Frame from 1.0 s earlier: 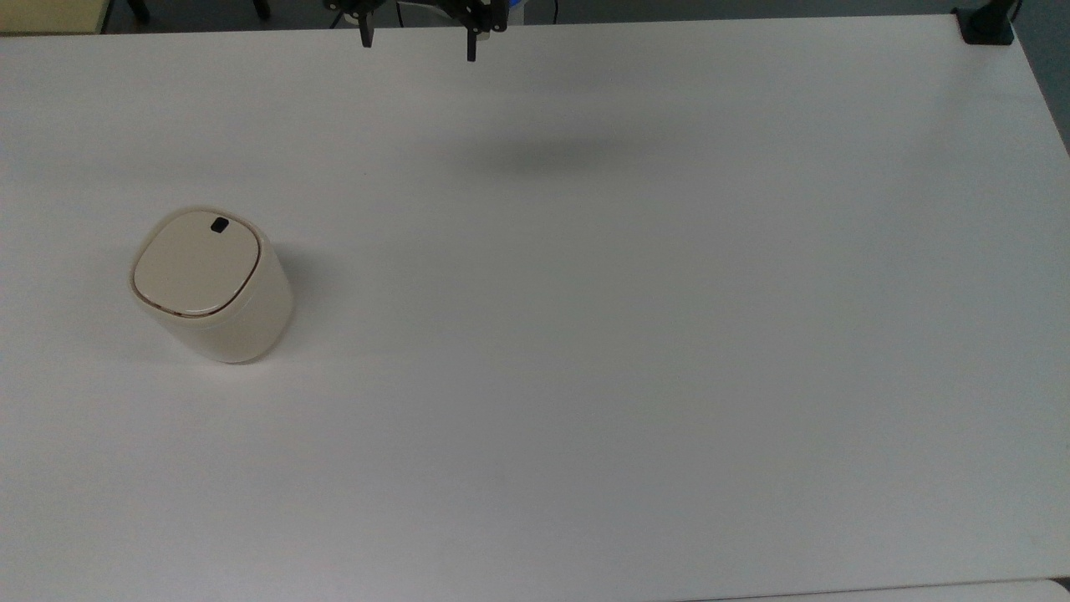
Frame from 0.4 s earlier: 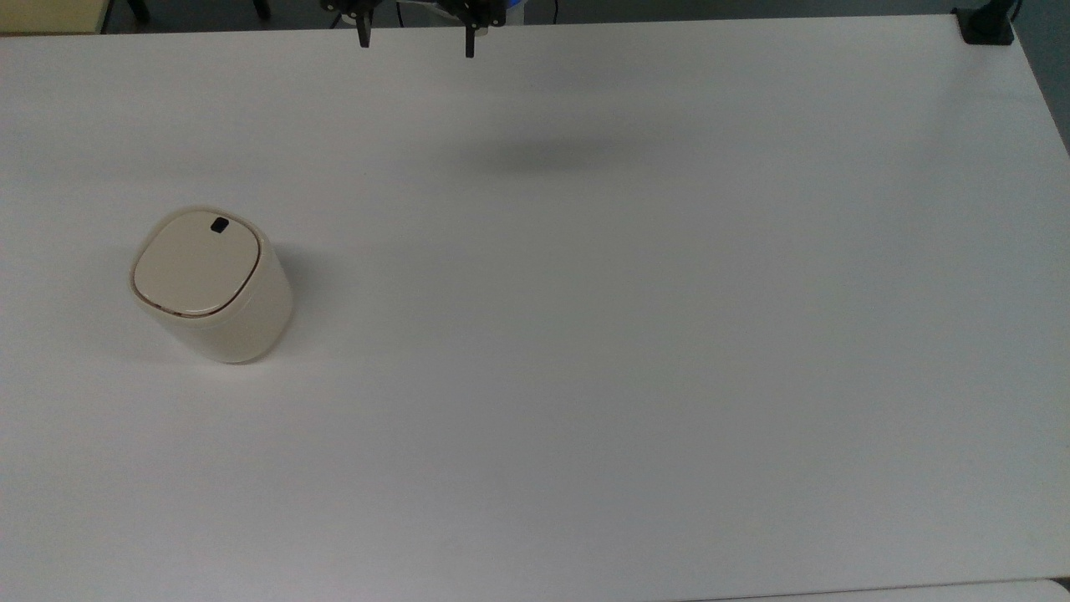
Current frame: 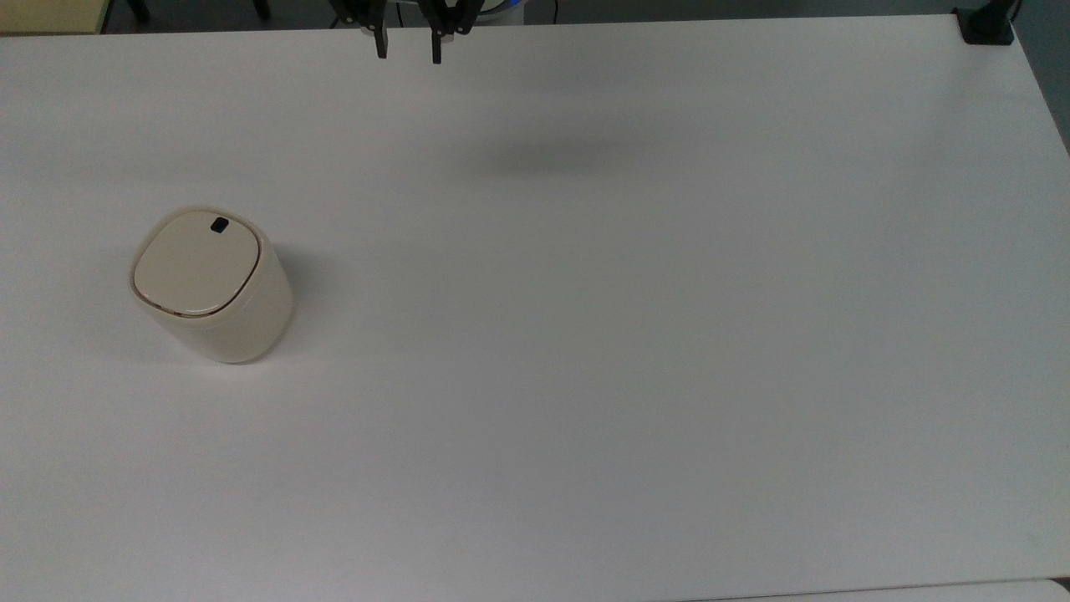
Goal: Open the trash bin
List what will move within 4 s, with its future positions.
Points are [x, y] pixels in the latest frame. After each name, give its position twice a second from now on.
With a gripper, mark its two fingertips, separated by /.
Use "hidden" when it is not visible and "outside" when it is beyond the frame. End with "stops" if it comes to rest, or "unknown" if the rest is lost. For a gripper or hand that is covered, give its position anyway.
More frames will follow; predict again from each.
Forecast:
gripper: [387, 55]/[439, 60] [413, 59]/[414, 60] [409, 62]/[410, 62] [301, 88]/[301, 89] [203, 174]/[204, 174] [212, 220]/[212, 221] [223, 236]/[223, 236] [220, 234]/[221, 234] [307, 152]/[311, 152]

